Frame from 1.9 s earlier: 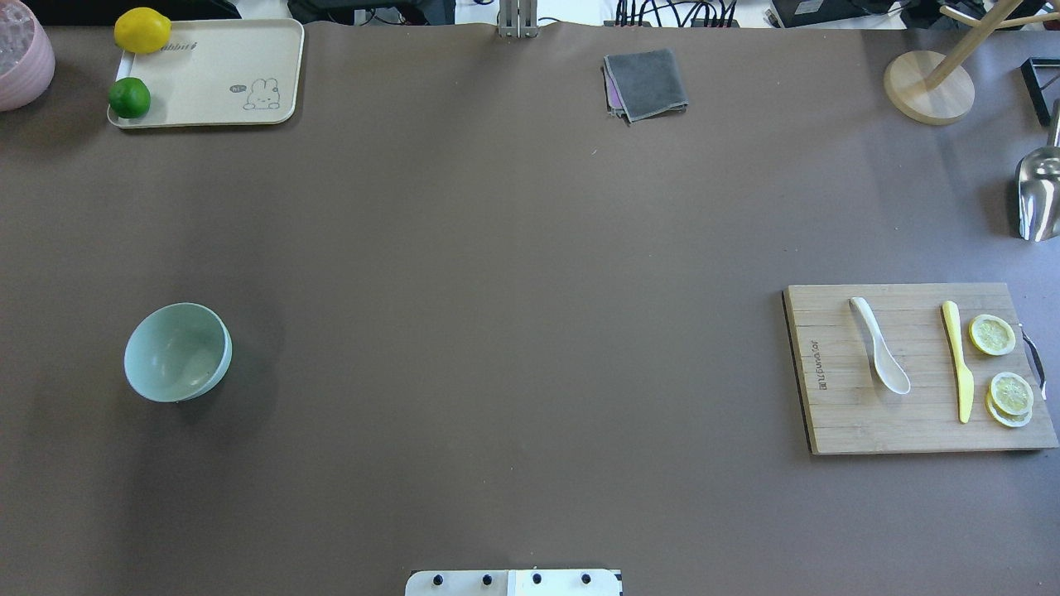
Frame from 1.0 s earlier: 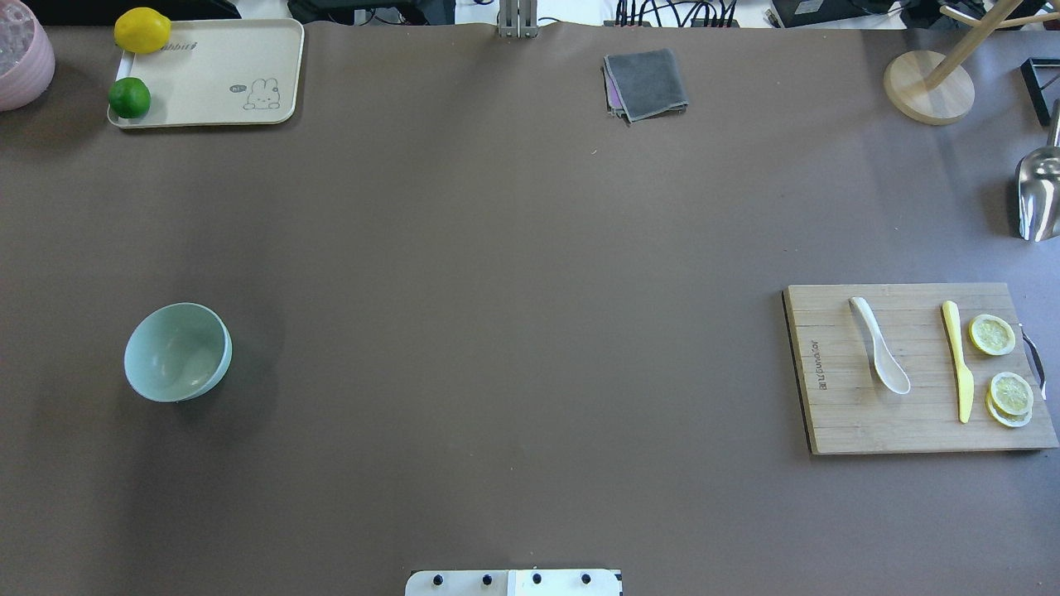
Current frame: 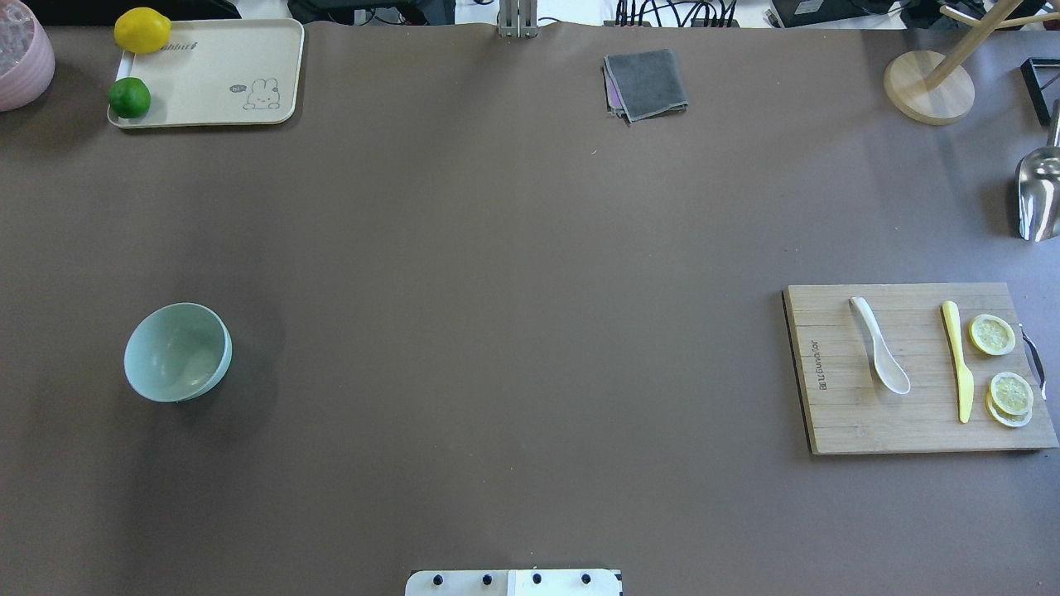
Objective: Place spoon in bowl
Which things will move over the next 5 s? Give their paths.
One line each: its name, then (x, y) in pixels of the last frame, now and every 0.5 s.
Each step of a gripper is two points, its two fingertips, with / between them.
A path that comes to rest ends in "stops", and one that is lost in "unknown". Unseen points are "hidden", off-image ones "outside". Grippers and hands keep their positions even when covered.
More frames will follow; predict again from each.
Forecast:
light green bowl: (177, 353) (177, 353) (177, 353) (177, 353) (177, 353) (177, 353) (177, 353) (177, 353) (177, 353) (179, 349) (206, 329)
robot's left gripper: outside outside outside outside outside (45, 251)/(92, 256) (103, 310)/(150, 318) (102, 342)/(148, 350) (113, 345)/(149, 352) (130, 342)/(160, 348) (162, 340)/(164, 341)

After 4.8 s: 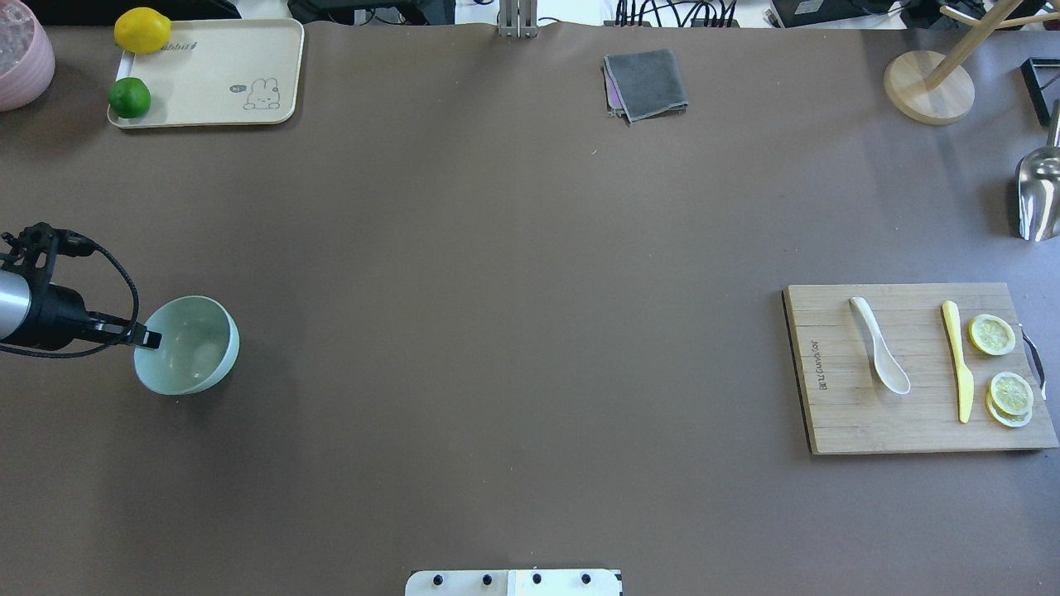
light green bowl: (185, 344) (244, 301) (359, 241) (465, 260) (501, 285) stops
robot's left gripper: (155, 341)/(158, 341) (191, 321)/(193, 321) (315, 235)/(318, 235) (428, 263)/(431, 263) (458, 287)/(461, 287) (458, 290)/(471, 289) (434, 254)/(481, 249) (333, 192)/(396, 182) (287, 160)/(350, 152) stops
robot's right gripper: outside outside outside outside outside outside (1058, 222)/outside (940, 254)/(1001, 247) (865, 290)/(919, 280) (849, 317)/(898, 306) (845, 330)/(892, 318)

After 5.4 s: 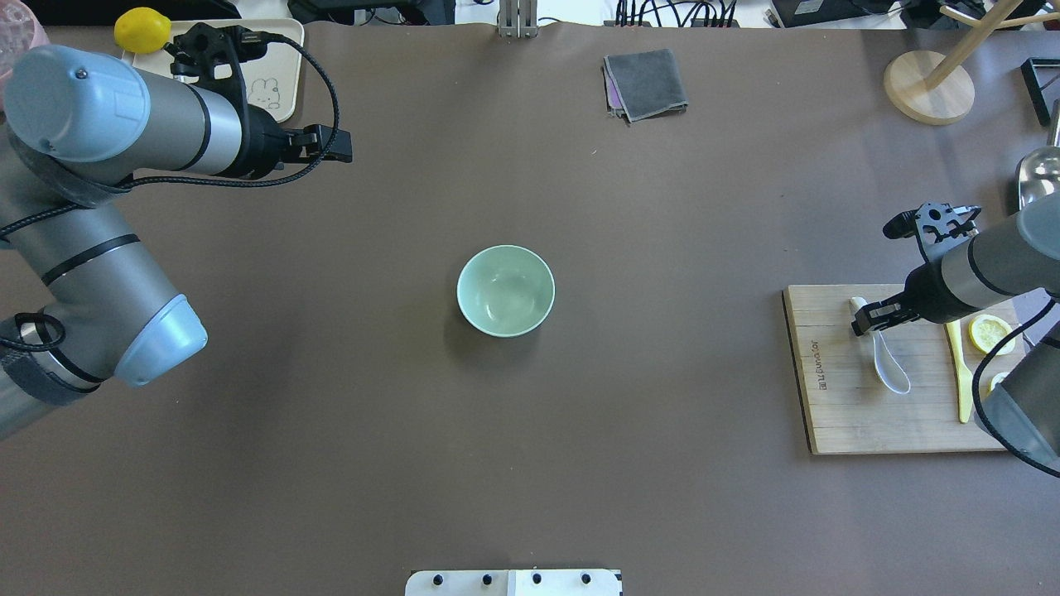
white soup spoon: (881, 348) (887, 336) (860, 285) (728, 224) (580, 229) (524, 250) (511, 266) (509, 271) stops
robot's left gripper: (284, 160)/(347, 154) (284, 160)/(347, 153) (222, 135)/(284, 138) (87, 113)/(150, 125) (37, 113)/(100, 125) (32, 119)/(96, 131) (32, 123)/(95, 134) (33, 122)/(96, 134) (33, 123)/(97, 134) (37, 119)/(100, 131) (19, 99)/(83, 111)
robot's right gripper: (851, 330)/(879, 323) (859, 318)/(869, 316) (835, 261)/(845, 260) (713, 201)/(725, 201) (560, 203)/(572, 204) (514, 226)/(525, 227) (501, 244)/(512, 244) (499, 250)/(511, 250) (501, 246)/(514, 247) (477, 236)/(535, 240) (595, 185)/(660, 187)

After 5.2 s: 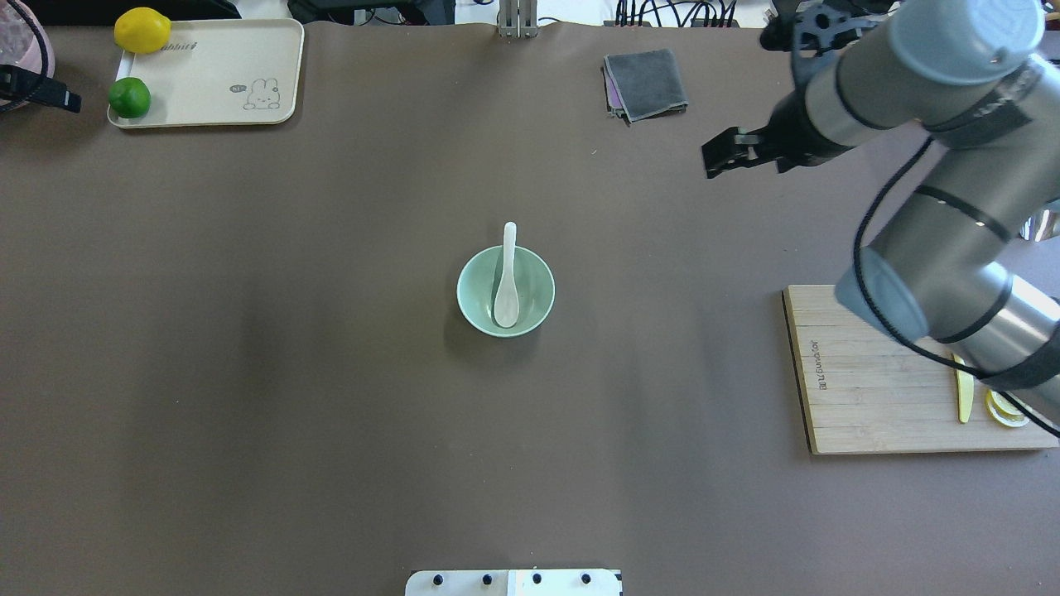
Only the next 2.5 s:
robot's left gripper: (8, 90)/(74, 103) outside/(42, 105) outside outside outside outside
robot's right gripper: (708, 171)/(773, 167) (892, 144)/(961, 144) (1050, 172)/outside outside outside outside

